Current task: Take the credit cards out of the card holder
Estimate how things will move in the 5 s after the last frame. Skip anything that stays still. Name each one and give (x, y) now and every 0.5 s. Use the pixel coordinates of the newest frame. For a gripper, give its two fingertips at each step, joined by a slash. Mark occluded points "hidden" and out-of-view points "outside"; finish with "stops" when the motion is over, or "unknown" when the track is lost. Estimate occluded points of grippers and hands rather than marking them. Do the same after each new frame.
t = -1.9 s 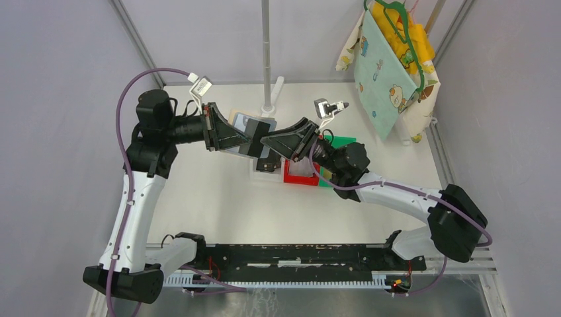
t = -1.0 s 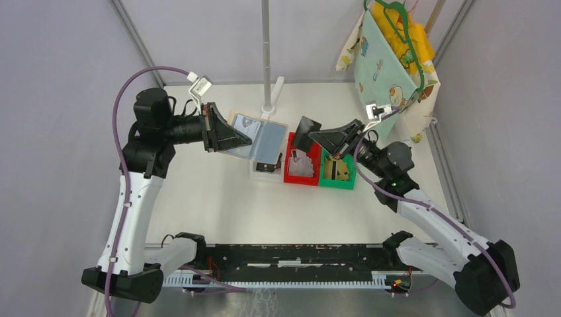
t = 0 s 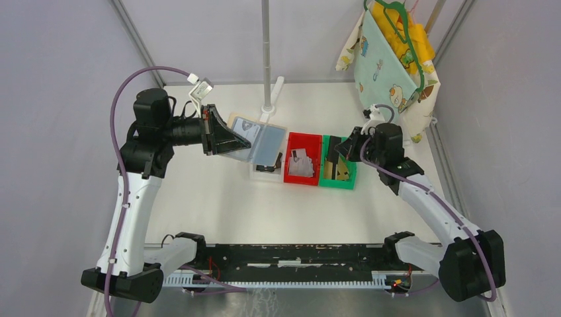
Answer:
tan card holder with blue sleeves: (254, 139) (254, 139) (253, 141) (252, 143) (252, 144) (252, 146) (253, 153) stops
plain black card: (334, 149) (286, 145) (280, 145) hidden hidden (276, 159) (276, 159) (276, 159) (276, 159) hidden (276, 159)
robot's left gripper: (251, 143)/(251, 143) (250, 143)/(250, 143) (249, 144)/(249, 144) (248, 146)/(248, 147) (248, 148)/(248, 148) (248, 148)/(248, 148) (247, 156)/(247, 157) stops
robot's right gripper: (336, 147)/(336, 147) (280, 141)/(280, 141) (266, 144)/(266, 144) (266, 148)/(266, 148) (261, 147)/(273, 148) (266, 120)/(289, 117) (284, 117)/(293, 100) (264, 161)/(262, 141) (256, 161)/(255, 149) (257, 168)/(255, 150) (260, 152)/(258, 129)

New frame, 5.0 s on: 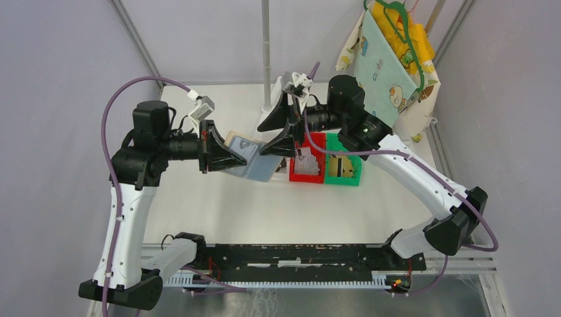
robot's left gripper: (247, 160)/(247, 160) (246, 157)/(247, 159) (245, 155)/(246, 161) (245, 158)/(246, 162) (244, 157)/(244, 158) (242, 156)/(244, 159) (243, 158)/(244, 160) (243, 158)/(244, 160) (241, 154)/(241, 155) (240, 150)/(240, 151) (244, 160)/(244, 160)
robot's right gripper: (260, 152)/(258, 130) (253, 156)/(253, 156) (255, 152)/(255, 152) (256, 152)/(256, 152) (260, 151)/(260, 151) stops

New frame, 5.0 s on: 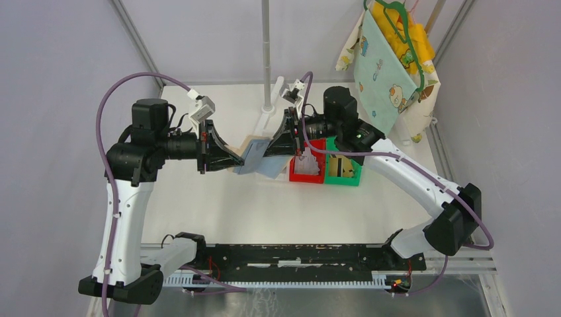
black card with gold chip: hidden hidden hidden (253, 151) (252, 149) (251, 152) (249, 158) (247, 157) (246, 157) (246, 161) (244, 162)
robot's left gripper: (244, 160)/(245, 161) (244, 161)/(245, 161) (245, 162)/(246, 162) (245, 157)/(245, 157) (238, 144)/(240, 146) (239, 146)/(245, 153) (249, 161)/(250, 169) (247, 159)/(248, 161) (249, 162)/(249, 162) (248, 166)/(248, 167) (248, 170)/(248, 171)
robot's right gripper: (263, 150)/(263, 150) (264, 151)/(264, 151) (264, 151)/(264, 151) (262, 150)/(262, 150) (263, 149)/(263, 149) (263, 152)/(263, 152) (260, 155)/(260, 155) (261, 156)/(262, 150) (286, 135)/(293, 119) (268, 157)/(265, 132) (250, 158)/(249, 154)

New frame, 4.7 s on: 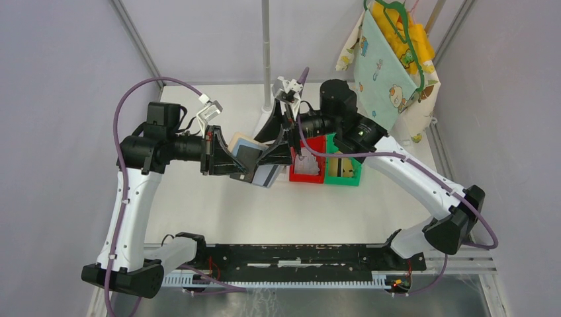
tan card holder with blue sleeves: (254, 160) (253, 159) (252, 158) (254, 155) (253, 143) (252, 142) (252, 140) (252, 145) (254, 148) stops
black card with gold chip: (245, 163) (243, 162) (241, 161) (243, 158) (244, 145) (244, 144) (244, 143) (243, 146) (248, 150) stops
robot's left gripper: (248, 169)/(248, 169) (248, 167)/(248, 174) (244, 164)/(246, 172) (247, 162)/(247, 162) (249, 147)/(249, 147) (250, 146)/(250, 146) (250, 148)/(250, 148) (250, 151)/(250, 152) (251, 156)/(251, 157) stops
robot's right gripper: (257, 161)/(254, 142) (248, 156)/(248, 156) (246, 149)/(246, 149) (256, 144)/(259, 134) (276, 143)/(278, 135) (257, 152)/(257, 148) (251, 152)/(251, 150) (249, 153)/(249, 153) (254, 157)/(254, 157) (258, 160)/(257, 158) (255, 155)/(255, 155)

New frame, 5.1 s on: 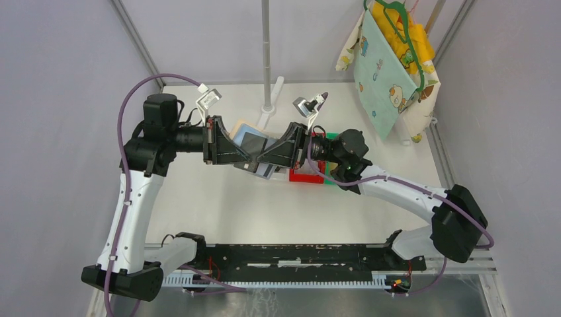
tan card holder with blue sleeves: (254, 150) (254, 148) (254, 146) (252, 144) (249, 140) (249, 138) (249, 136) (251, 135) (252, 132) (248, 125) (248, 119)
black card with gold chip: (250, 152) (255, 152) (259, 152) (274, 150) (291, 148) (276, 152) (274, 155) stops
robot's left gripper: (251, 157)/(251, 157) (251, 156)/(251, 157) (250, 154)/(250, 154) (249, 149)/(249, 150) (247, 147)/(247, 148) (246, 146)/(246, 146) (245, 145)/(245, 145) (245, 146)/(245, 146) (246, 142)/(246, 142) (246, 133)/(246, 133) (247, 126)/(247, 126)
robot's right gripper: (257, 157)/(257, 157) (264, 160)/(264, 160) (261, 156)/(260, 153) (277, 151)/(277, 151) (300, 150)/(300, 150) (278, 145)/(278, 145) (274, 150)/(274, 150) (265, 153)/(273, 151) (262, 128)/(281, 121) (294, 140)/(309, 135) (295, 135)/(293, 127)

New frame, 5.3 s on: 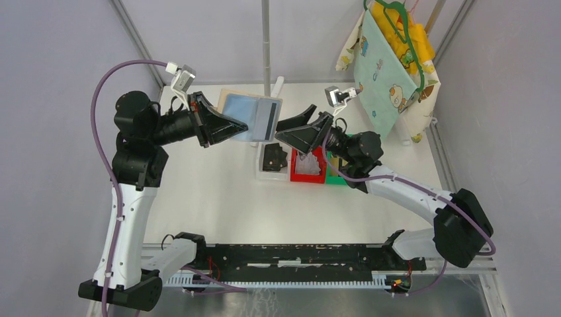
tan card holder with blue sleeves: (248, 116) (248, 120) (249, 122) (252, 122) (247, 140) (239, 165) (231, 173) (240, 158) (247, 149) (255, 159) (259, 166)
robot's left gripper: (247, 125)/(247, 125) (247, 128)/(247, 129) (244, 127)/(245, 127) (233, 120)/(244, 128) (224, 117)/(239, 144) (237, 144)/(242, 171) (240, 171)/(240, 171) (247, 147)/(247, 147) (247, 139)/(247, 139) (246, 137)/(251, 155) (246, 164)/(248, 178)
robot's right gripper: (275, 134)/(271, 125) (264, 134)/(263, 132) (266, 127)/(266, 127) (268, 130)/(268, 130) (272, 141)/(272, 141) (256, 168)/(256, 168) (247, 174)/(248, 169) (268, 165)/(275, 140) (265, 152)/(261, 135) (253, 140)/(253, 140) (264, 171)/(264, 171)

